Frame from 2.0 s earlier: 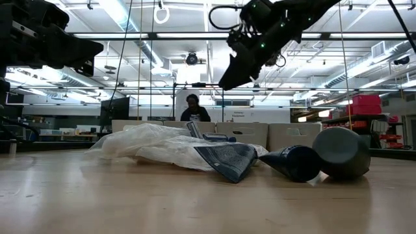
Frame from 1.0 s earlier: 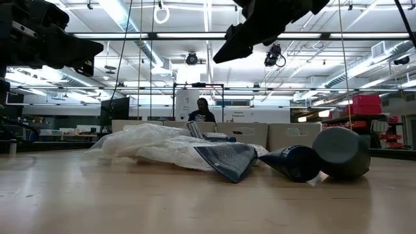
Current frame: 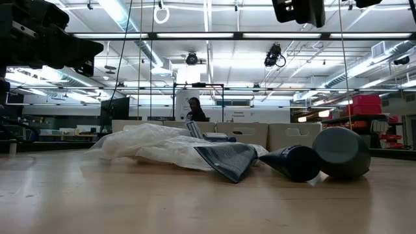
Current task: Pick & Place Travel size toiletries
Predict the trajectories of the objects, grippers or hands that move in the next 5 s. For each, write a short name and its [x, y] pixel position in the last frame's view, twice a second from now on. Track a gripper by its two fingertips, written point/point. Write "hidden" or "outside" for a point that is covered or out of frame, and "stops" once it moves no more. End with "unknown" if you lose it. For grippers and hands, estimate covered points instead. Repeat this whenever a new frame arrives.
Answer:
grey toiletry tube: [341, 153] [341, 153] [341, 153] [342, 153] [350, 153] [349, 153] [349, 153] [345, 121] [338, 88] [319, 48] [287, 38]
robot's right gripper: outside/[319, 27] [391, 41]/[308, 57] [357, 88]/[291, 94] [355, 131]/[291, 132] [381, 171]/[314, 163] [376, 172]/[319, 165] [376, 172]/[320, 165] [371, 151]/[317, 147] [366, 117]/[314, 119] [333, 44]/[292, 53] [291, 35]/[267, 44]

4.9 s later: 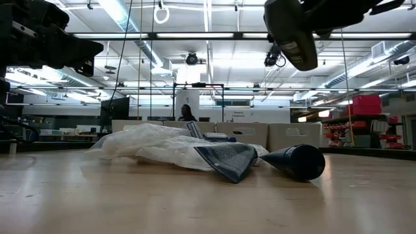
grey toiletry tube: [292, 33] [269, 58] [252, 81] [248, 95] [245, 98] [240, 105] [237, 110] hidden hidden hidden hidden
robot's right gripper: [299, 30]/[271, 40] [257, 62]/[249, 68] [237, 81]/[240, 85] [237, 100]/[246, 102] [238, 93]/[247, 97] [226, 98]/[236, 102] [227, 112]/[238, 114] [230, 115]/[242, 118] [226, 103]/[236, 106] [220, 89]/[228, 92] [212, 79]/[214, 83]

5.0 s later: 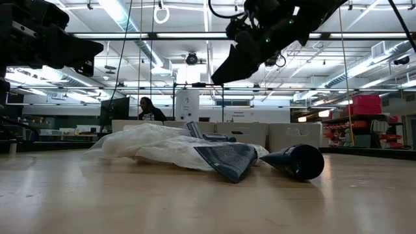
robot's right gripper: [212, 79]/[214, 83] [206, 48]/[205, 55] [209, 14]/[204, 25] outside/[211, 1] outside outside [322, 17]/[262, 4] [336, 61]/[273, 53] [357, 111]/[289, 102] [349, 154]/[286, 145] [341, 166]/[289, 158]

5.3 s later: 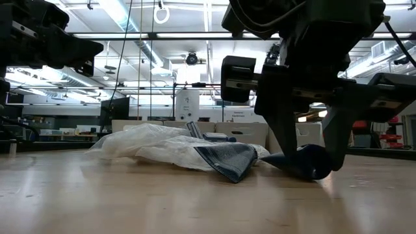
dark navy toiletry tube: [300, 162] [303, 161] [304, 149] [295, 104] [290, 58] [285, 12] [264, 22] [252, 43] [260, 62] [269, 82] [278, 91]
robot's right gripper: [334, 166]/[294, 159] [330, 166]/[297, 161] [332, 149]/[303, 145] [324, 105]/[295, 99] [316, 23]/[289, 16] outside [267, 6]/[251, 3] [247, 32]/[237, 31] [241, 63]/[238, 63] [254, 81]/[257, 82] [266, 89]/[272, 90]

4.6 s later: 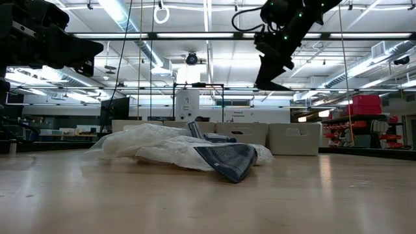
dark navy toiletry tube: [271, 86] [279, 93] [284, 109] hidden hidden hidden hidden hidden hidden hidden hidden
robot's right gripper: [257, 83]/[260, 84] [267, 91]/[273, 93] [272, 108]/[278, 109] [273, 129]/[280, 130] [272, 130]/[280, 131] [270, 128]/[280, 129] [258, 106]/[266, 108] [245, 99]/[251, 101] [239, 92]/[243, 95] [246, 83]/[232, 82] [252, 52]/[228, 48]

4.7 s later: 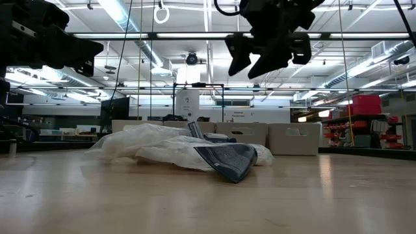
robot's right gripper: [249, 77]/[231, 74] [251, 43]/[226, 39] [261, 68]/[230, 64] [262, 95]/[226, 91] [268, 122]/[230, 118] [276, 147]/[234, 144] [270, 149]/[232, 145] [270, 158]/[233, 153] [265, 158]/[239, 155] stops

